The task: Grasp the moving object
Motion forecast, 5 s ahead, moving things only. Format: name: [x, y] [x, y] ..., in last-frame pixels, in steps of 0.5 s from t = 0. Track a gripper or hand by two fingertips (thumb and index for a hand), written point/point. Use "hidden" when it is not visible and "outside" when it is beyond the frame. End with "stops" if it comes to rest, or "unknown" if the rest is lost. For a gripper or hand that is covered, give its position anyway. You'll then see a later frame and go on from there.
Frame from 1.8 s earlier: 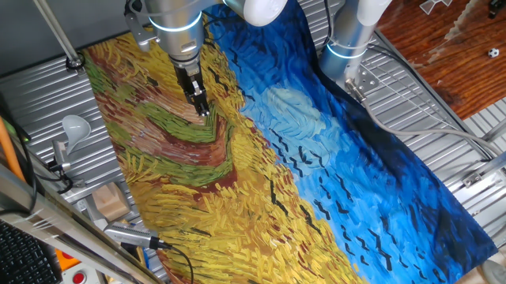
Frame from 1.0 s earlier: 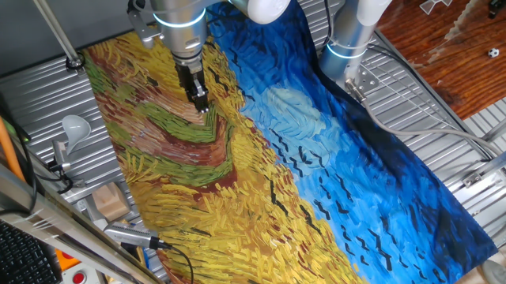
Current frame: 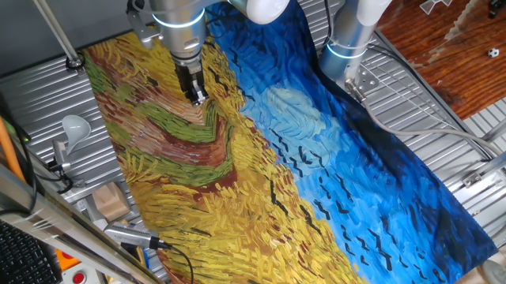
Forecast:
gripper: [195, 105]/[195, 105] [195, 105]/[195, 105] [195, 105]/[195, 105] [195, 105]/[195, 105] [195, 105]/[195, 105] [195, 105]/[195, 105] [195, 105]/[195, 105] [195, 105]/[195, 105] [190, 106]/[190, 106] [181, 105]/[181, 105] [175, 105]/[175, 105]

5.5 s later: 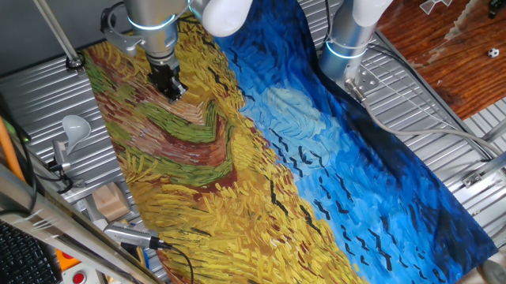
yellow and pink toy octopus: hidden [280, 200] [255, 184] [248, 178] [247, 176] [245, 174] [244, 172] [242, 171] [241, 170] stops
human hand: outside [285, 211]/[270, 193] [313, 226]/[291, 218] outside outside outside outside outside outside outside outside
gripper: [171, 103]/[171, 103] [167, 101]/[167, 101] [165, 99]/[165, 99] [166, 99]/[166, 99] [175, 103]/[175, 103] [190, 119]/[190, 119] [198, 124]/[198, 124] [197, 122]/[197, 122] [213, 129]/[212, 129] [226, 144]/[212, 135] [227, 146]/[211, 135]

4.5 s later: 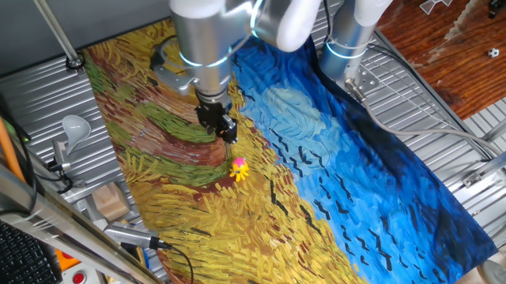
yellow and pink toy octopus: [240, 168] [238, 167] [236, 166] [234, 166] [232, 165] [231, 164] [230, 163] [228, 164] [227, 163] [223, 157] [216, 145]
gripper: [225, 144]/[213, 135] [226, 145]/[211, 134] [243, 157]/[221, 143] [247, 164]/[227, 149] [244, 168]/[223, 153] [243, 166]/[222, 152] [241, 167]/[220, 153] [240, 168]/[220, 154] [234, 167]/[222, 159] [229, 159]/[218, 152] [221, 143]/[209, 137]

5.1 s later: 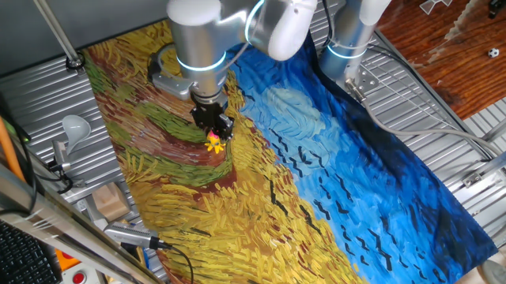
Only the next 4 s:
yellow and pink toy octopus: [214, 142] [213, 142] [205, 134] [197, 126] [194, 124] [195, 125] stops
gripper: [221, 141]/[209, 135] [220, 142]/[208, 136] [214, 135]/[202, 128] [200, 123]/[189, 117] [200, 126]/[189, 120] [201, 127]/[190, 121] [203, 128]/[189, 121] [204, 125]/[183, 116] [205, 124]/[185, 114]

